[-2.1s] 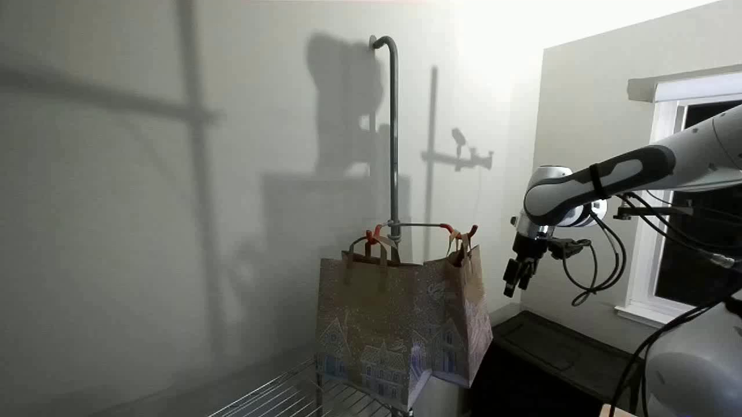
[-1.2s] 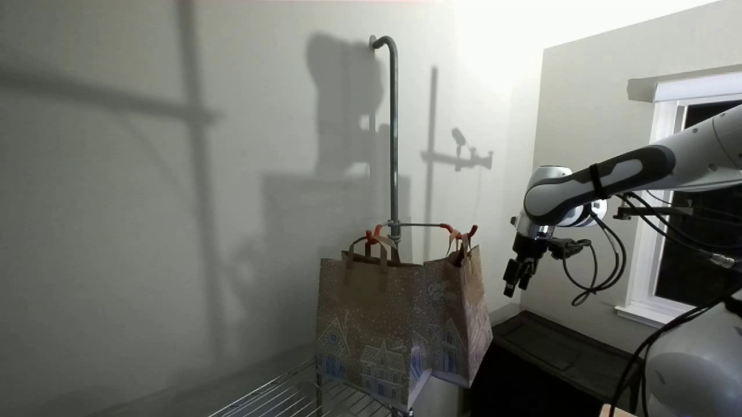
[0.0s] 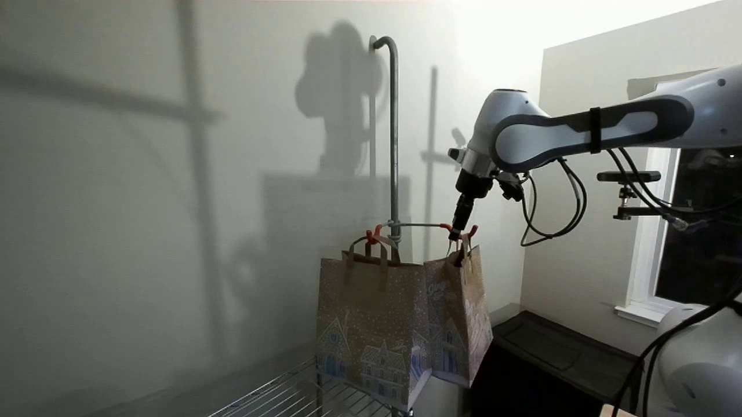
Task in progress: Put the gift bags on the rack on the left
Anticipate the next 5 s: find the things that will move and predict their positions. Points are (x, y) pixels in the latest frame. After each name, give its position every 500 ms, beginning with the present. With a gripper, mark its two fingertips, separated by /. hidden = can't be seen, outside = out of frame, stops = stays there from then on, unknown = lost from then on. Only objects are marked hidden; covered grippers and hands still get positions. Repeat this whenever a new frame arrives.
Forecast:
gripper: (456, 224)/(452, 239) (436, 217)/(438, 235) (433, 219)/(435, 237) (404, 244)/(405, 263) (399, 247)/(395, 264) (396, 249)/(386, 264) (394, 247)/(383, 260) (397, 242)/(387, 257) (393, 251)/(386, 262) (389, 255)/(387, 259) (388, 256)/(386, 258)

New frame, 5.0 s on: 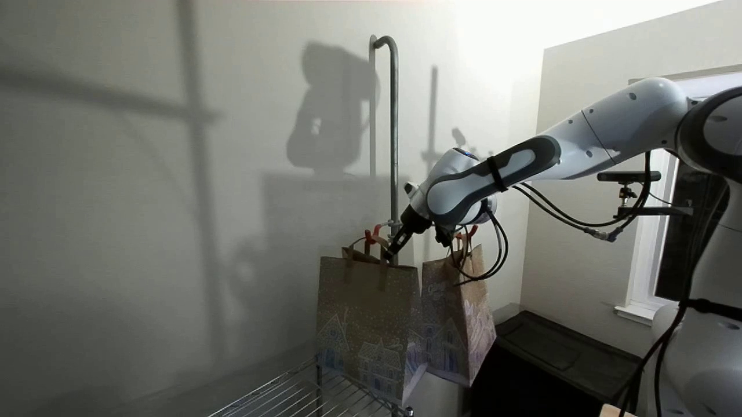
brown paper gift bag: (371, 328) (371, 328) (371, 328) (369, 326) (373, 321) (383, 315) (376, 310) (360, 308) (329, 321) (304, 335) (300, 352)
gripper: (388, 256)/(386, 258) (389, 248)/(382, 256) (388, 245)/(376, 257) (384, 253)/(377, 259) (379, 253)/(378, 254) (374, 238)/(373, 238) (368, 230)/(367, 230) (354, 232)/(353, 232) (327, 235)/(327, 235) (287, 253)/(286, 254) (285, 266)/(284, 267)

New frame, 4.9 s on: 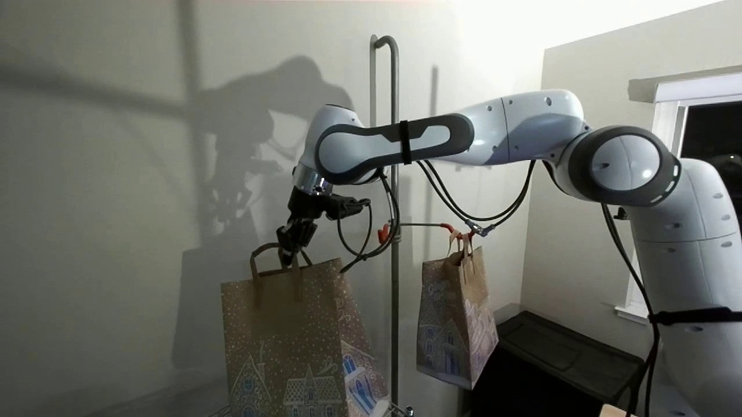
brown paper gift bag: (300, 350) (297, 360) (250, 367) (262, 372) (269, 374) stops
gripper: (288, 263)/(287, 264) (262, 282)/(261, 282) (255, 276)/(253, 277) (268, 277)/(252, 283) (275, 267)/(249, 274) (304, 234)/(290, 239) (330, 231)/(328, 237) (348, 259)/(351, 267) (395, 290)/(399, 299) (458, 302)/(456, 308) (493, 277)/(483, 280)

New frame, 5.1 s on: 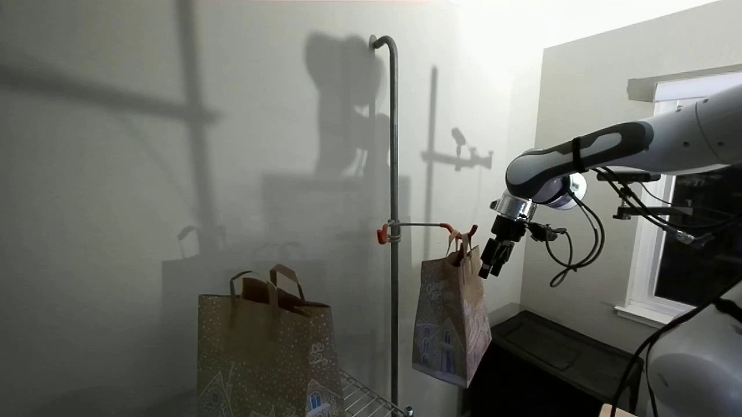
gripper: (494, 276)/(483, 278) (494, 276)/(481, 277) (484, 268)/(458, 265) (484, 262)/(453, 260) (486, 263)/(455, 261) (486, 263)/(455, 261) (487, 255)/(454, 251) (484, 248)/(451, 244) (489, 245)/(459, 242) (474, 241)/(445, 236) (470, 242)/(440, 240)

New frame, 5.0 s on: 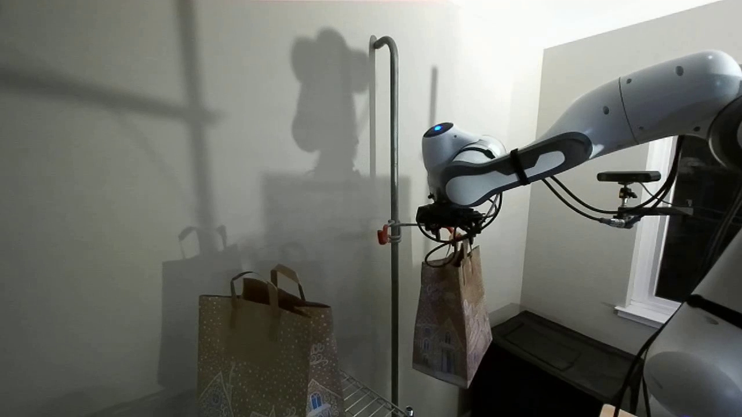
brown paper gift bag: (452, 316) (452, 316) (452, 316) (455, 317) (454, 317) (454, 314) (458, 311) (456, 307) (454, 307) (478, 309) (493, 315)
gripper: (470, 242)/(440, 240) (468, 254)/(439, 253) (471, 256)/(444, 255) (476, 254)/(450, 251) (476, 246)/(450, 244) (472, 245)/(453, 244) (466, 245)/(459, 245) (458, 241)/(457, 241) (455, 241)/(454, 241) (477, 234)/(476, 235) (491, 231)/(490, 231)

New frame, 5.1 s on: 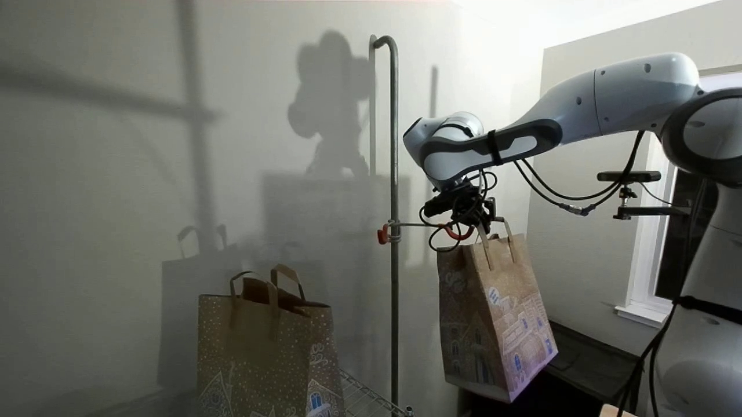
brown paper gift bag: (494, 316) (448, 315) (452, 330) (411, 339) (415, 334) (407, 338) (382, 351) (359, 354) (337, 351) (344, 355) (344, 356)
gripper: (489, 231)/(488, 232) (470, 226)/(468, 226) (430, 232)/(429, 232) (413, 248)/(411, 248) (409, 243)/(408, 243) (396, 249)/(395, 249) (368, 268)/(368, 268) (337, 280)/(336, 280) (321, 270)/(320, 271) (327, 265)/(319, 270) (340, 252)/(323, 260)

